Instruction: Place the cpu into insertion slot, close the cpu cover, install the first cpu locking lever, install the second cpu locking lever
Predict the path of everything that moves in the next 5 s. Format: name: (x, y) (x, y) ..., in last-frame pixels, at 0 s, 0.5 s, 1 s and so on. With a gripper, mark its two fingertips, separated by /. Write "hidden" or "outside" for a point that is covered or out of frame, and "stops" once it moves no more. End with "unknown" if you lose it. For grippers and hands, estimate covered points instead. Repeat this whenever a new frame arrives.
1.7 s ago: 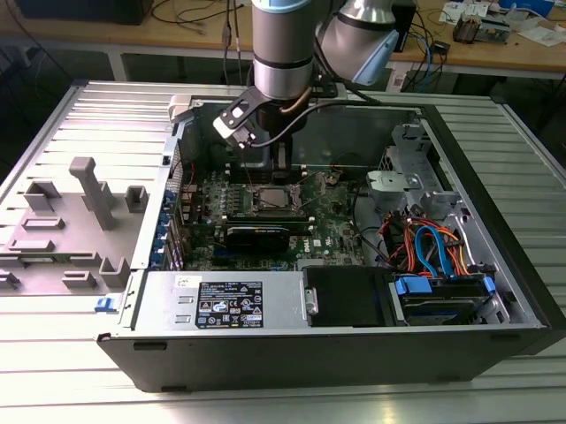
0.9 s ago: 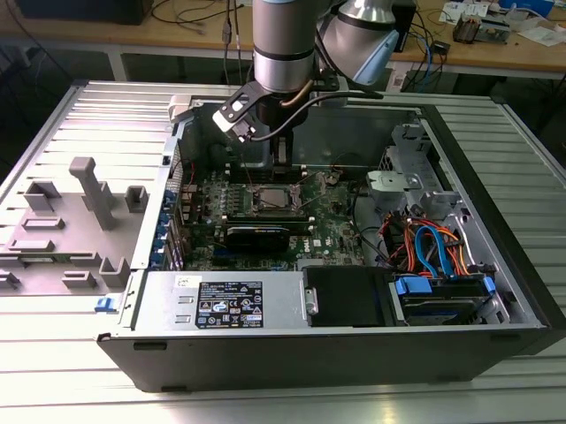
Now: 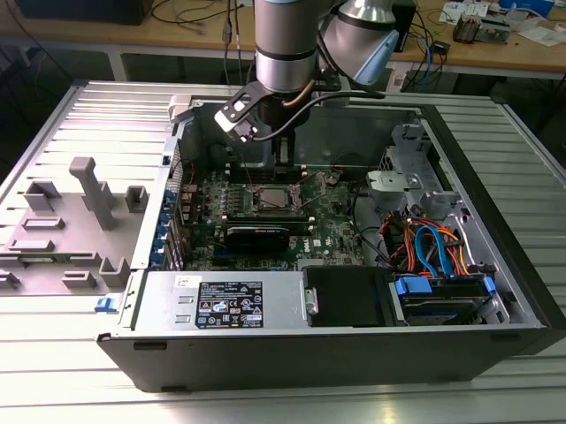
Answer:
gripper: (281, 179)/(281, 179) (282, 179)/(282, 179) (283, 179)/(283, 179) (284, 179)/(284, 179) (285, 176)/(285, 176) (285, 174)/(285, 173) (285, 173)/(285, 172) (285, 173)/(285, 172) (287, 173)/(287, 172) (294, 173)/(294, 173) (298, 173)/(298, 173)

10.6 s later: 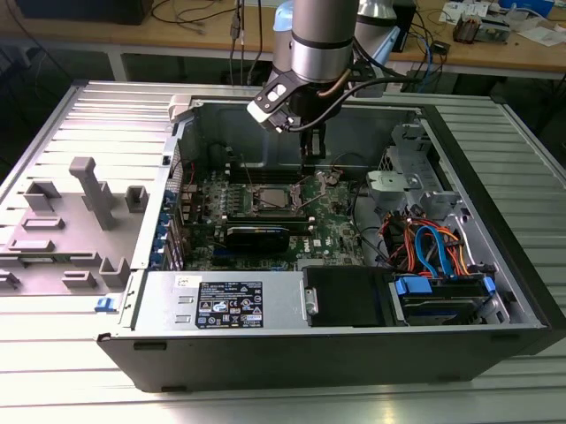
gripper: (307, 173)/(307, 173) (308, 173)/(308, 173) (309, 173)/(309, 173) (309, 173)/(309, 173) (309, 173)/(309, 173) (309, 173)/(309, 173) (312, 173)/(312, 173) (318, 174)/(318, 174) (323, 175)/(323, 174) (328, 175)/(328, 175) (331, 175)/(331, 175)

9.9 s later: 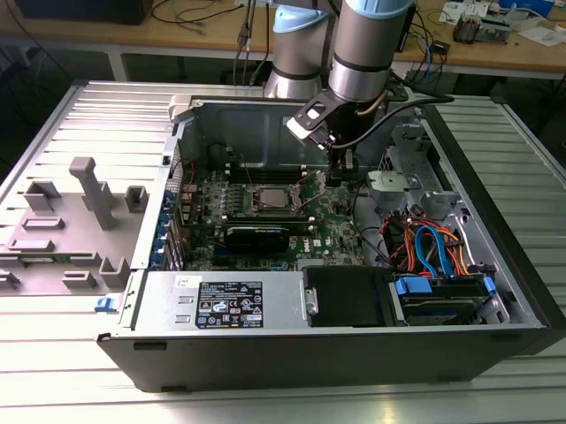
gripper: (332, 184)/(332, 184) (328, 183)/(328, 183) (325, 183)/(325, 183) (325, 183)/(325, 183) (323, 183)/(323, 183) (321, 183)/(321, 183) (320, 183)/(320, 183) (319, 183)/(319, 183) (318, 183)/(318, 183) (312, 183)/(312, 183) (310, 183)/(310, 183)

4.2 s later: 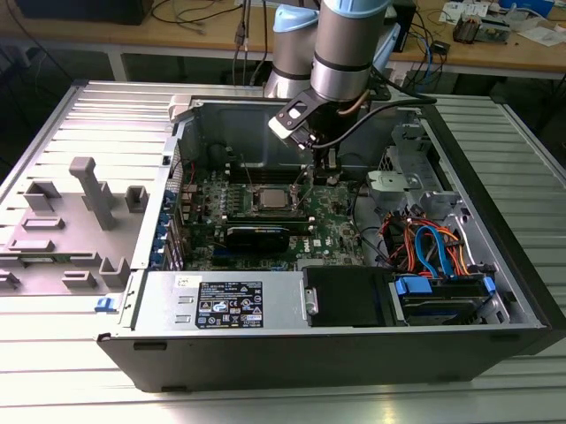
metal CPU socket cover: (302, 185) (301, 185) (299, 185) (298, 185) (296, 185) (295, 185) (294, 185) (284, 191) (274, 197) stops
gripper: (318, 183)/(318, 183) (311, 183)/(311, 183) (310, 183)/(310, 183) (308, 183)/(308, 183) (308, 183)/(308, 183) (308, 183)/(308, 183) (306, 183)/(306, 183) (302, 183)/(302, 183) (302, 183)/(302, 183) (300, 184)/(300, 183) (295, 184)/(295, 184)

